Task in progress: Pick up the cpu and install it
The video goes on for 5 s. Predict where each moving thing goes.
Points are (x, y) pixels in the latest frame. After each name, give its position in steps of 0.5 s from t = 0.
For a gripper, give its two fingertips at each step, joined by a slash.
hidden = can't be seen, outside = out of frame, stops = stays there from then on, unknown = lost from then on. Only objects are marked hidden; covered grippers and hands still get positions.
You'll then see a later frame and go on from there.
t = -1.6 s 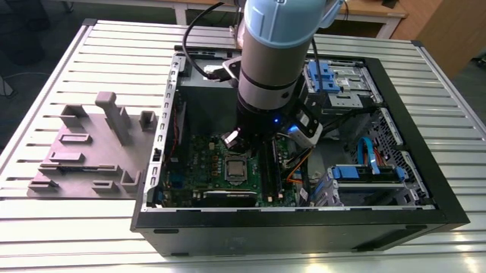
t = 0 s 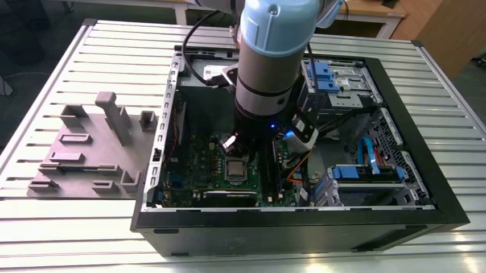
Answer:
metal CPU socket lever: (250, 155) (250, 156) (250, 158) (250, 161) (250, 163) (250, 165) (250, 167) stops
gripper: (252, 161)/(252, 161) (252, 162)/(252, 162) (252, 165)/(252, 165) (252, 168)/(252, 169) (252, 171)/(252, 171) (252, 173)/(252, 173) (252, 175)/(252, 175) stops

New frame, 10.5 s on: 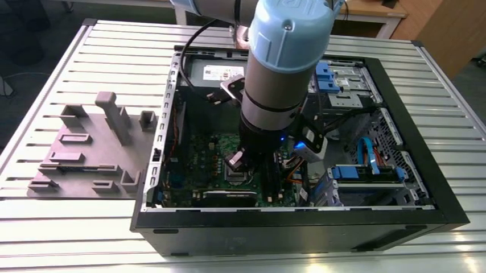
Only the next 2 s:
gripper: (256, 172)/(256, 172) (252, 172)/(252, 172) (244, 173)/(244, 173) (244, 171)/(244, 171) (244, 168)/(244, 168)

